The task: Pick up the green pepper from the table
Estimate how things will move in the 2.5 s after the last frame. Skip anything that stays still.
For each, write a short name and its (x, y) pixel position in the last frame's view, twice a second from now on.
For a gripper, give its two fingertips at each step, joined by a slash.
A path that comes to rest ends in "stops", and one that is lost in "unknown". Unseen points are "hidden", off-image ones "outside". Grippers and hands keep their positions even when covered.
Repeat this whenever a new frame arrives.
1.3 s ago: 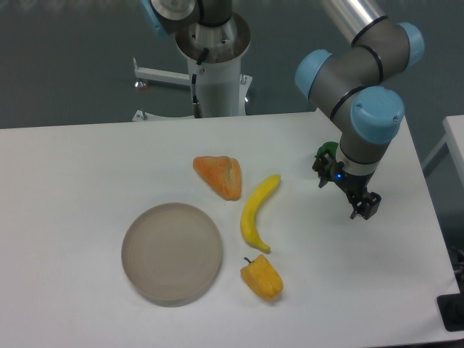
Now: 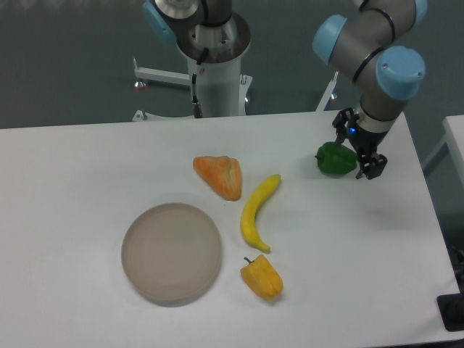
green pepper: (336, 158) (336, 158) (336, 158) (334, 156) (344, 154) (334, 187)
gripper: (361, 173)/(341, 143) (350, 166)/(340, 134) (338, 170)/(331, 138) (334, 160)/(332, 153) (346, 154)/(344, 151) (333, 188)/(330, 186)

